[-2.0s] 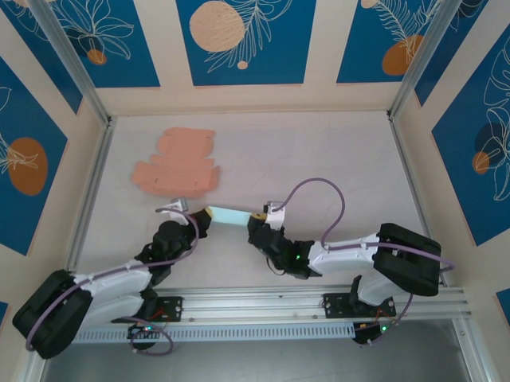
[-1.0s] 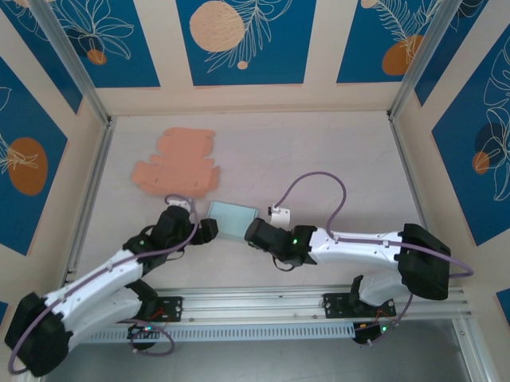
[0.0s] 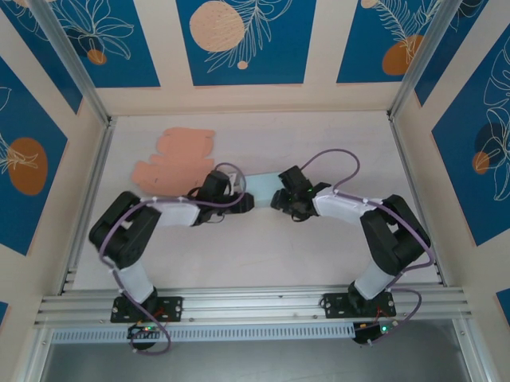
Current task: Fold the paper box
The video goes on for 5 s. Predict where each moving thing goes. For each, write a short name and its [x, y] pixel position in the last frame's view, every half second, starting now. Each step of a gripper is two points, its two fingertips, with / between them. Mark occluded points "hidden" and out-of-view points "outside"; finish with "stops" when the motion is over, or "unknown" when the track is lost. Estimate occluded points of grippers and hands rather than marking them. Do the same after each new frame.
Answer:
light blue folded box: [262, 190] [282, 180] [297, 172] stops
salmon cardboard box blank: [178, 164] [178, 164] [178, 164] [178, 164] [178, 164] [178, 165] [178, 169] [185, 167] [199, 149] [229, 180] [231, 197]
robot's left gripper: [243, 203]/[253, 202] [275, 177]/[285, 176] [215, 151]/[235, 143] [142, 180]/[164, 166] [136, 185]/[159, 171] [145, 206]/[162, 188] [157, 204]/[166, 188] [172, 176]/[173, 176] [177, 150]/[177, 150] [206, 169]/[206, 169] [215, 177]/[215, 178]
robot's right gripper: [277, 203]/[291, 208] [298, 186]/[312, 193] [286, 192]/[304, 196] [207, 185]/[227, 185] [210, 182]/[224, 184] [212, 176]/[213, 177] [210, 181]/[210, 181] [215, 192]/[221, 193] [232, 176]/[249, 172] [258, 165]/[277, 150] [239, 176]/[255, 153]

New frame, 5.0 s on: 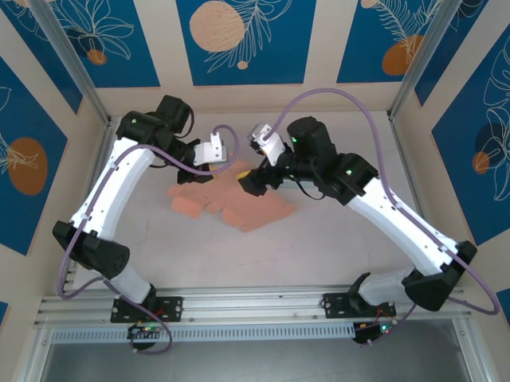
salmon cardboard box blank: [231, 197] [228, 202] [235, 195] [233, 194] [228, 194] [226, 193] [233, 193] [235, 201] [237, 209] [236, 205] [235, 202]
robot's left gripper: [215, 177]/[215, 178] [215, 166]/[215, 181] [209, 156]/[211, 176] [214, 145]/[216, 164] [204, 131]/[207, 151] [209, 142]/[210, 152] [217, 147]/[217, 160] [220, 151]/[220, 151] [225, 175]/[225, 175] stops
robot's right gripper: [240, 176]/[257, 151] [249, 168]/[250, 167] [261, 170]/[261, 170] [256, 172]/[256, 172] [255, 174]/[255, 173] [252, 173]/[252, 172] [255, 170]/[256, 170] [258, 169]/[258, 169] [264, 181]/[273, 176] [275, 186]/[287, 186] [252, 159]/[266, 162]

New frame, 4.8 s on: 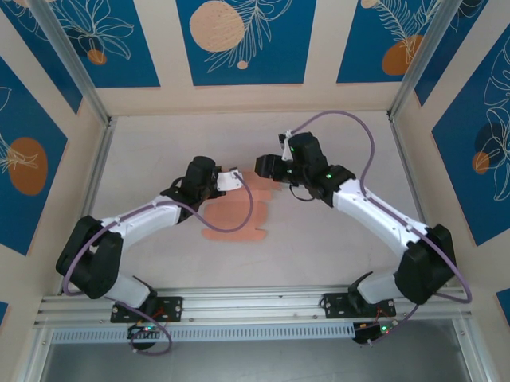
salmon cardboard box blank: [235, 202] [235, 202] [235, 203] [234, 203] [232, 204] [231, 205] [230, 205] [225, 205] stops
robot's right gripper: [258, 165]/[271, 167] [248, 168]/[261, 172] [241, 170]/[252, 176] [238, 169]/[246, 174] [265, 196]/[272, 200] [264, 203]/[272, 207] [253, 192]/[257, 193] [245, 193]/[246, 194] [252, 195]/[256, 196] [288, 171]/[292, 173] [271, 176]/[274, 177]

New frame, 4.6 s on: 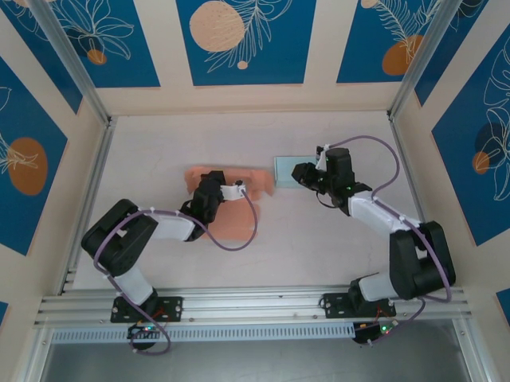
salmon cardboard box blank: [228, 202] [226, 203] [224, 204] [222, 205] [220, 207] [220, 208] [220, 209] [220, 210] [222, 209] [222, 208] [222, 205]
robot's right gripper: [292, 171]/[296, 173] [265, 175]/[268, 176] [257, 186]/[262, 187] [251, 190]/[257, 191] [249, 199]/[258, 199] [249, 199]/[259, 198] [247, 197]/[257, 197] [246, 197]/[257, 196] [245, 194]/[256, 194] [242, 194]/[252, 193] [239, 194]/[252, 193]

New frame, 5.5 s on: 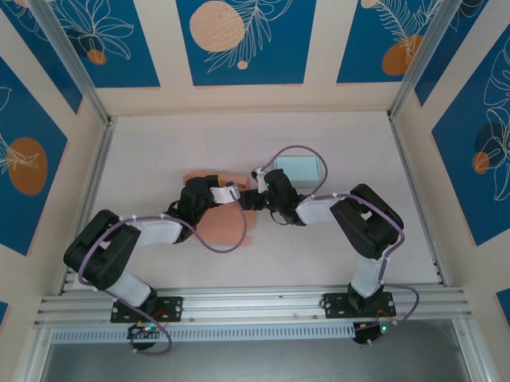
robot's left gripper: [219, 178]/[219, 178] [220, 180]/[220, 183] [200, 155]/[221, 179] [168, 162]/[194, 164] [189, 177]/[201, 176] [193, 186]/[198, 185] [204, 183]/[209, 183] [190, 195]/[201, 192] [191, 206]/[205, 203] [194, 208]/[207, 204] [196, 200]/[208, 196]
robot's right gripper: [238, 197]/[251, 193] [241, 195]/[248, 192] [244, 191]/[248, 189] [248, 193]/[252, 191] [250, 193]/[253, 191] [249, 191]/[252, 190] [250, 190]/[253, 189] [248, 191]/[251, 190] [248, 193]/[251, 192] [248, 193]/[251, 191] [246, 190]/[249, 189]

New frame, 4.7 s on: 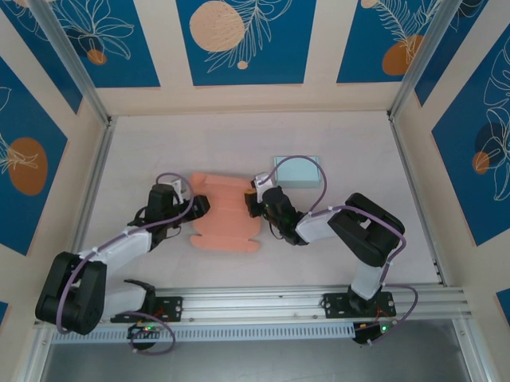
salmon cardboard box blank: [226, 212] [224, 208] [227, 210] [230, 211] [233, 213] [237, 216] [241, 219] [239, 218] [237, 217] stops
robot's left gripper: [194, 206]/[207, 201] [198, 199]/[210, 195] [201, 195]/[212, 194] [196, 189]/[206, 191] [172, 181]/[185, 181] [185, 176]/[196, 176] [200, 181]/[209, 183] [211, 187]/[218, 189] [210, 201]/[213, 201] [208, 201]/[213, 201] [200, 197]/[214, 199]
robot's right gripper: [247, 192]/[250, 191] [245, 189]/[248, 188] [243, 186]/[246, 185] [248, 190]/[251, 189] [257, 192]/[259, 191] [260, 196]/[262, 195] [263, 196]/[265, 195] [261, 195]/[263, 194] [258, 196]/[260, 195] [256, 196]/[258, 195] [254, 196]/[256, 195]

